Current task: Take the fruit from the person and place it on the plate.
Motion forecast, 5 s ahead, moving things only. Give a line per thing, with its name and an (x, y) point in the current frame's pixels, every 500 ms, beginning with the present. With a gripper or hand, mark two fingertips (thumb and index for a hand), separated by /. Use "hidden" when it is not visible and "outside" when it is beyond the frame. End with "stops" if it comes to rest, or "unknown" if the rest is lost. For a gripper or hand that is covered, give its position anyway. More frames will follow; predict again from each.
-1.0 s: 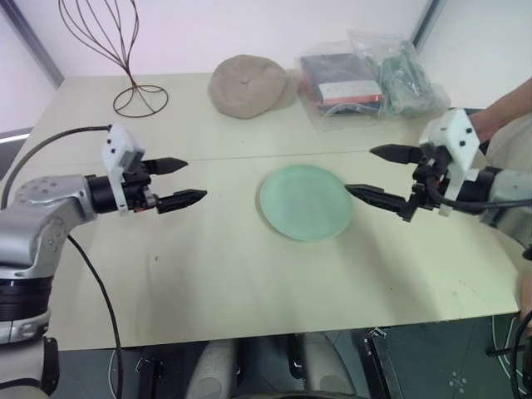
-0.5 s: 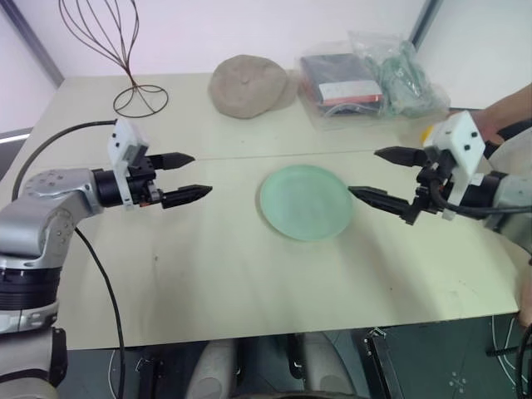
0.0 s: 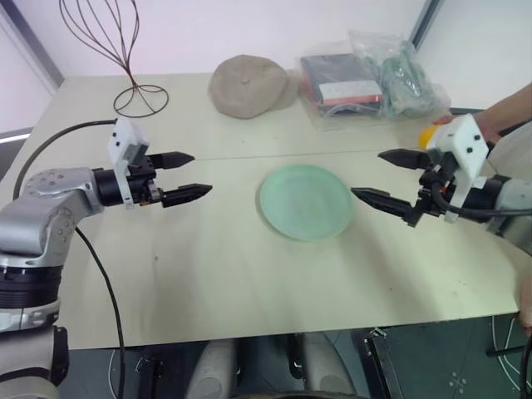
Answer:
yellow fruit: (436, 136) (401, 115) (231, 41) (209, 55) (188, 69) (214, 86) (248, 109) (283, 131) (309, 168) (315, 194) (315, 205)
left gripper: (194, 158)/(212, 187) (195, 156)/(213, 185) (199, 147)/(217, 174) (199, 111)/(220, 132) (199, 75)/(222, 89) (225, 94)/(243, 110) (253, 117)/(267, 134) (281, 139)/(291, 157) (305, 172)/(310, 194) (310, 190)/(313, 213) (311, 195)/(313, 218)
right gripper: (377, 155)/(351, 190) (379, 155)/(351, 189) (380, 154)/(351, 188) (379, 152)/(350, 187) (377, 150)/(348, 185) (379, 155)/(350, 189) (381, 161)/(352, 195) (383, 167)/(353, 201) (386, 176)/(355, 210) stops
person's hand: (447, 136)/(434, 124) (404, 110)/(392, 103) (217, 12)/(208, 21) (188, 32)/(181, 34) (159, 52)/(155, 47) (239, 80)/(233, 73) (342, 113)/(334, 105) (445, 146)/(435, 137) stops

